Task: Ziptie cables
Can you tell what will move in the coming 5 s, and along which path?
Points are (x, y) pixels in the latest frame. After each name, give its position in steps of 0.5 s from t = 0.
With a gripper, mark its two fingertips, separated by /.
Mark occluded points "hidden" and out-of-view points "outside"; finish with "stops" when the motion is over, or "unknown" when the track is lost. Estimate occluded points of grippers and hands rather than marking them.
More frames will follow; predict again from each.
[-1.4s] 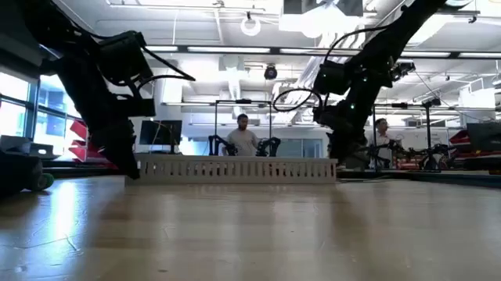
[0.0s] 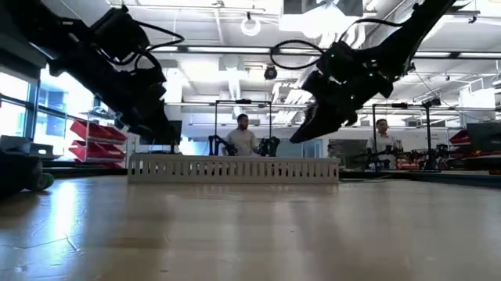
left gripper: (175, 144)/(179, 141) (165, 117)/(167, 111) (154, 90)/(156, 81) (144, 63)/(144, 52) (132, 66)/(131, 55) (135, 81)/(133, 71) (137, 84)/(135, 73) (134, 78)/(128, 65) (131, 73)/(122, 58) stops
right gripper: (290, 140)/(294, 142) (312, 127)/(317, 123) (334, 114)/(339, 103) (355, 101)/(361, 84) (371, 99)/(377, 80) (374, 106)/(377, 87) (375, 111)/(378, 92) (375, 108)/(380, 88) stops

